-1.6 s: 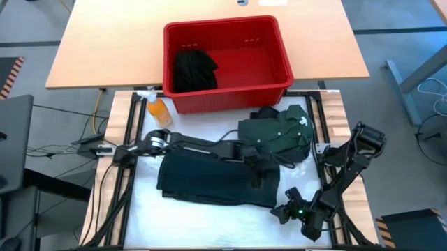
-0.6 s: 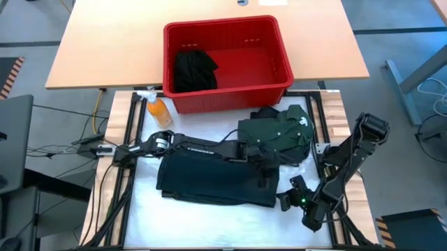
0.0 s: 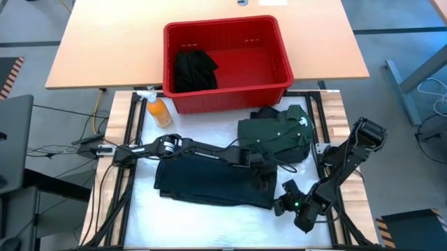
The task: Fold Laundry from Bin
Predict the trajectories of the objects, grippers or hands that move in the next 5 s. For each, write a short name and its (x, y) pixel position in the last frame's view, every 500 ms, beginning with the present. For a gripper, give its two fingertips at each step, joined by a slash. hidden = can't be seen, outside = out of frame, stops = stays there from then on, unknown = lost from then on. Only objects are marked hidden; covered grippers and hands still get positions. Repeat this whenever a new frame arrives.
dark teal trousers: (216, 178) (215, 177) (213, 176) (213, 175) (214, 174) (214, 174) (213, 174) (213, 174) (211, 175) (208, 176) (205, 176)
robot's left gripper: (271, 170)/(272, 176) (268, 161)/(269, 164) (266, 165)/(266, 165) (264, 165)/(264, 165) (263, 162)/(263, 162) (263, 165)/(263, 165) (263, 163)/(263, 163) (263, 163)/(263, 163) (263, 163)/(263, 163) (265, 161)/(265, 161) (253, 163)/(253, 163)
robot's right gripper: (271, 202)/(271, 202) (272, 199)/(273, 199) (270, 194)/(270, 194) (270, 211)/(270, 211) (280, 191)/(280, 191) (272, 194)/(272, 194) (274, 209)/(274, 209) (273, 192)/(273, 192) (274, 209)/(275, 209) (281, 181)/(283, 180) (271, 178)/(279, 175)

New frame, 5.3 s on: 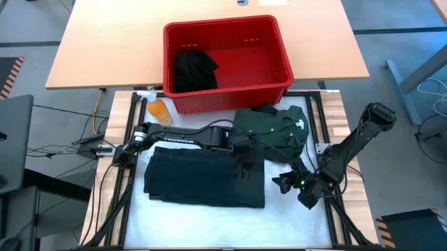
dark teal trousers: (205, 177) (205, 177) (203, 177) (201, 178) (217, 186) (237, 194) (244, 195) (240, 193) (245, 196) (254, 201) (264, 206)
robot's left gripper: (256, 161)/(255, 164) (239, 169)/(238, 178) (223, 170)/(224, 179) (212, 180)/(214, 187) (225, 179)/(227, 186) (247, 192)/(248, 199) (262, 198)/(260, 206) (236, 169)/(233, 177) (216, 172)/(217, 180) (236, 187)/(237, 195) (255, 189)/(255, 197)
robot's right gripper: (272, 178)/(279, 174) (267, 178)/(276, 175) (258, 183)/(263, 181) (253, 182)/(254, 182) (283, 192)/(283, 192) (281, 189)/(281, 188) (270, 192)/(270, 190) (270, 191)/(271, 190) (273, 189)/(273, 188) (280, 188)/(280, 187) (275, 198)/(275, 197)

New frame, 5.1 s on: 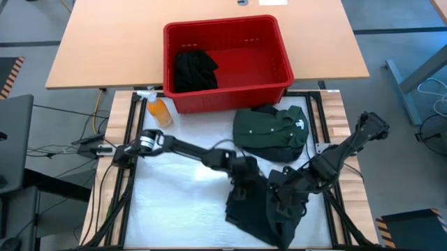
dark teal trousers: (266, 207) (266, 207) (265, 207) (263, 206) (263, 207) (262, 207) (259, 204) (256, 200) (256, 198) (255, 195) (250, 190)
robot's left gripper: (253, 182)/(253, 190) (228, 177)/(227, 185) (231, 184)/(232, 192) (232, 183)/(232, 191) (233, 183)/(233, 191) (233, 182)/(233, 189) (232, 183)/(233, 190) (223, 162)/(225, 170) (240, 187)/(239, 196) (231, 192)/(230, 200) (220, 180)/(222, 188)
robot's right gripper: (274, 200)/(274, 199) (271, 201)/(271, 200) (253, 202)/(253, 201) (243, 201)/(245, 194) (260, 207)/(263, 197) (270, 223)/(273, 211) (254, 208)/(257, 198) (252, 203)/(255, 194) (246, 199)/(249, 191) (236, 180)/(240, 171) (230, 179)/(236, 172)

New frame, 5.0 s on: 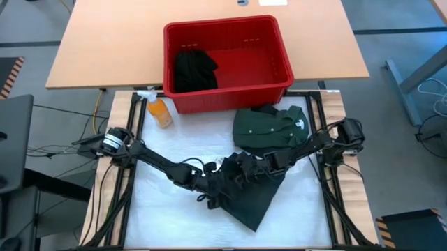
dark teal trousers: (250, 190) (244, 182) (244, 182) (243, 181) (245, 181) (246, 184) (247, 180) (261, 135) (271, 131) stops
robot's left gripper: (220, 180)/(222, 188) (220, 173)/(220, 182) (220, 167)/(223, 175) (214, 159)/(221, 168) (217, 165)/(225, 172) (224, 174)/(226, 175) (238, 175)/(238, 176) (244, 136)/(245, 137) (257, 131)/(259, 132) (252, 131)/(254, 132) (253, 132)/(256, 132)
robot's right gripper: (230, 179)/(236, 172) (243, 174)/(250, 169) (264, 192)/(272, 190) (262, 195)/(269, 194) (257, 195)/(265, 194) (258, 191)/(260, 191) (259, 180)/(260, 178) (281, 136)/(283, 134) (300, 132)/(302, 131) (301, 128)/(310, 123) (284, 121)/(294, 115)

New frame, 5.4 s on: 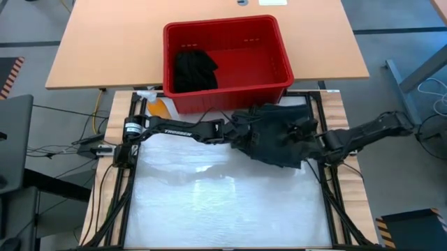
robot's left gripper: (255, 132)/(259, 133) (244, 124)/(250, 129) (214, 125)/(220, 132) (238, 145)/(239, 153) (255, 149)/(256, 156) (250, 144)/(253, 149) (264, 126)/(265, 133) (222, 62)/(226, 66) (199, 53)/(205, 58) (194, 60)/(200, 67) (190, 66)/(194, 72)
robot's right gripper: (283, 120)/(283, 119) (262, 109)/(262, 109) (257, 112)/(257, 112) (265, 106)/(265, 106) (286, 111)/(286, 111) (278, 114)/(278, 114) (287, 104)/(287, 104) (279, 98)/(280, 98) (262, 116)/(262, 116) (257, 120)/(257, 120) (256, 120)/(256, 120)

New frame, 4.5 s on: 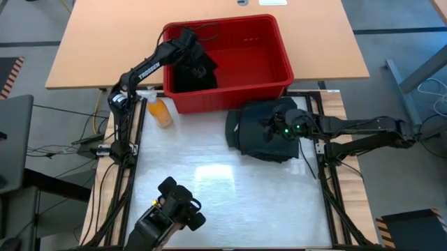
black garment: (194, 73) (196, 72) (202, 64) (212, 45) (180, 160) (194, 176) (202, 184) (201, 181) (201, 181) (212, 172) (228, 162)
robot's left gripper: (194, 60)/(200, 67) (190, 66)/(194, 72) (200, 50)/(200, 50) (169, 25)/(169, 25) (188, 134)/(188, 134) (194, 182)/(194, 182) (197, 181)/(197, 181) (205, 183)/(205, 183) (202, 185)/(202, 185) (191, 168)/(191, 172) (196, 170)/(196, 180)
robot's right gripper: (257, 120)/(257, 120) (256, 120)/(256, 120) (261, 118)/(261, 118) (266, 112)/(266, 111) (269, 138)/(269, 138) (249, 185)/(249, 183) (246, 201)/(245, 193) (222, 183)/(222, 174) (208, 192)/(207, 185) (218, 157)/(218, 156) (238, 136)/(238, 136)

